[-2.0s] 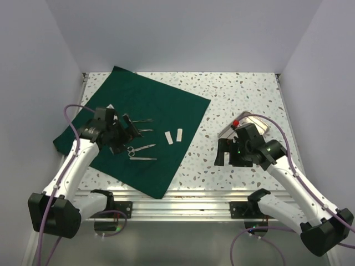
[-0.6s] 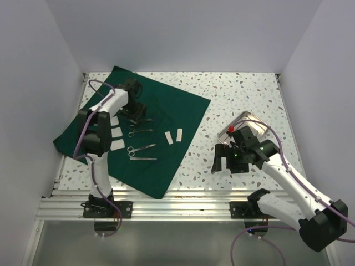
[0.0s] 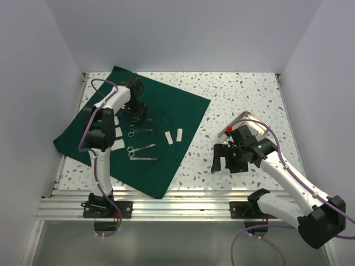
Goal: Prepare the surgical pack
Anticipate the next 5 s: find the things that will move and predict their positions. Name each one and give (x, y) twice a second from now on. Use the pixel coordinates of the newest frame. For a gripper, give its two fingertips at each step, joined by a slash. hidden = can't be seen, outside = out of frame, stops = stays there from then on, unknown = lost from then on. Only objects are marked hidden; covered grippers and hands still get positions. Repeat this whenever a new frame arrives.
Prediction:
steel tweezers: (142, 121) (142, 121) (144, 119) (148, 117) (168, 133) (177, 144) (180, 144) (238, 137) (248, 141) stops
left gripper: (139, 123)/(144, 118) (141, 122)/(144, 120) (143, 120)/(145, 118) (148, 118)/(149, 117) (168, 135)/(169, 133) (177, 145)/(178, 143) (175, 143)/(180, 137) (150, 136)/(159, 131) (138, 140)/(152, 132) (135, 138)/(150, 131) (142, 135)/(149, 129)
right gripper: (212, 173)/(231, 172) (211, 172)/(230, 172) (208, 165)/(228, 165) (202, 152)/(220, 153) (185, 133)/(196, 137) (178, 133)/(187, 138) (180, 137)/(182, 139) (235, 130)/(237, 131) (247, 133)/(250, 134) (235, 124)/(248, 129) (229, 131)/(243, 134)

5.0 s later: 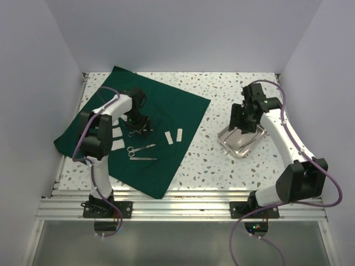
slim ring-handled forceps: (140, 131) (140, 131) (140, 131) (140, 130) (140, 127) (154, 120) (166, 124) (177, 130) (197, 128) (237, 133) (247, 139)
left gripper: (142, 135)/(149, 129) (143, 132)/(148, 128) (144, 132)/(147, 130) (145, 131)/(147, 129) (144, 129)/(147, 127) (157, 128)/(159, 126) (168, 132)/(170, 130) (179, 138)/(179, 136) (172, 137)/(179, 133) (149, 142)/(161, 137) (136, 149)/(150, 141)
right gripper: (229, 131)/(243, 134) (228, 134)/(242, 136) (227, 133)/(241, 136) (227, 133)/(241, 136) (227, 133)/(240, 135) (210, 129)/(223, 133) (196, 129)/(205, 133) (183, 130)/(187, 133) (196, 127)/(198, 129) (236, 132)/(238, 133) (244, 135)/(252, 138)

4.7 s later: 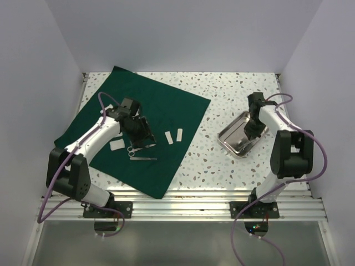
steel scissors: (140, 149) (140, 149) (140, 149) (140, 149) (140, 149) (145, 145) (154, 136) (164, 134) (169, 135) (174, 136) (225, 139)
left gripper: (142, 148)/(155, 141) (132, 149)/(147, 140) (139, 149)/(149, 142) (144, 149)/(150, 143) (145, 148)/(148, 145) (150, 145)/(152, 143) (159, 141)/(160, 139) (168, 142)/(169, 140) (171, 145)/(172, 143) (170, 144)/(175, 140) (149, 148)/(160, 142)
right gripper: (248, 138)/(250, 139) (242, 133)/(253, 137) (229, 133)/(241, 136) (223, 133)/(235, 136) (223, 134)/(234, 136) (220, 133)/(232, 135) (216, 130)/(229, 133) (194, 130)/(206, 133) (173, 134)/(183, 137) (172, 134)/(176, 136) (224, 135)/(226, 136)

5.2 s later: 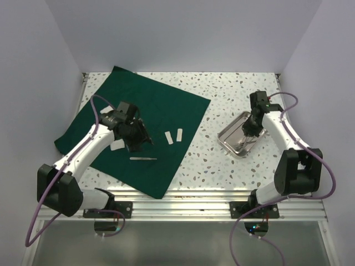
steel scalpel handle: (143, 158) (143, 158) (143, 158) (143, 158) (143, 158) (144, 157) (141, 158) (145, 148) (164, 139) (178, 140) (189, 140)
left gripper: (140, 151)/(153, 144) (137, 160)/(151, 151) (139, 162)/(152, 153) (143, 162)/(152, 156) (146, 161)/(150, 157) (147, 159)/(149, 157) (145, 161)/(147, 158) (148, 152)/(150, 150) (166, 147)/(166, 145) (178, 149)/(179, 147) (179, 149)/(181, 146)
right gripper: (246, 135)/(248, 136) (246, 139)/(249, 140) (235, 133)/(246, 137) (221, 134)/(232, 137) (220, 136)/(231, 137) (220, 136)/(231, 138) (219, 136)/(230, 138) (214, 138)/(224, 139) (192, 135)/(202, 138) (177, 136)/(185, 138) (185, 135)/(188, 136)

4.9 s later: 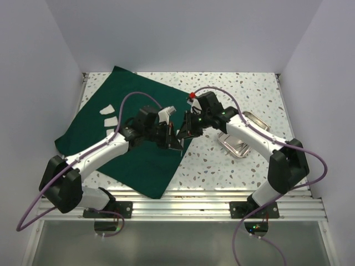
steel scalpel handle: (183, 142) (223, 128) (241, 135) (242, 139) stops
white gauze pad: hidden (116, 145) (116, 145) (116, 145) (116, 145) (116, 145) (116, 145) (116, 145) (115, 145) (115, 140) (114, 135)
left gripper: (183, 150)/(183, 148) (163, 142)/(170, 139) (140, 144)/(151, 138) (122, 146)/(132, 138) (119, 138)/(130, 133) (119, 139)/(130, 136) (119, 144)/(128, 142) (119, 146)/(125, 144) (119, 146)/(121, 145) (117, 139)/(120, 138) (116, 132)/(119, 131)
right gripper: (178, 137)/(181, 139) (221, 124)/(223, 125) (241, 130)/(244, 131) (223, 127)/(234, 130) (214, 134)/(226, 135) (212, 137)/(224, 138) (211, 139)/(224, 140) stops

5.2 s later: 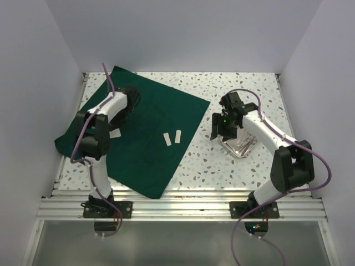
white gauze pad: (114, 133) (114, 134) (114, 134) (114, 134) (114, 134) (114, 134) (114, 133) (116, 131) (119, 127) (133, 120) (147, 121)
white gauze pad: (114, 134) (114, 134) (114, 134) (114, 134) (114, 134) (114, 134) (114, 134) (116, 132) (119, 128) (133, 120) (147, 121)
left gripper: (116, 130)/(119, 129) (116, 131)/(120, 130) (115, 132)/(122, 129) (115, 133)/(123, 131) (115, 136)/(124, 133) (115, 134)/(123, 132) (115, 132)/(121, 130) (117, 131)/(121, 129) (120, 125)/(122, 123) (132, 117)/(134, 116) (146, 124)/(147, 122)
right gripper: (211, 140)/(224, 141) (210, 141)/(223, 142) (210, 141)/(223, 142) (210, 141)/(223, 142) (210, 141)/(223, 142) (210, 141)/(223, 142) (210, 142)/(223, 142) (208, 142)/(221, 142) (202, 141)/(215, 141) (183, 139)/(196, 136) (146, 132)/(156, 137)

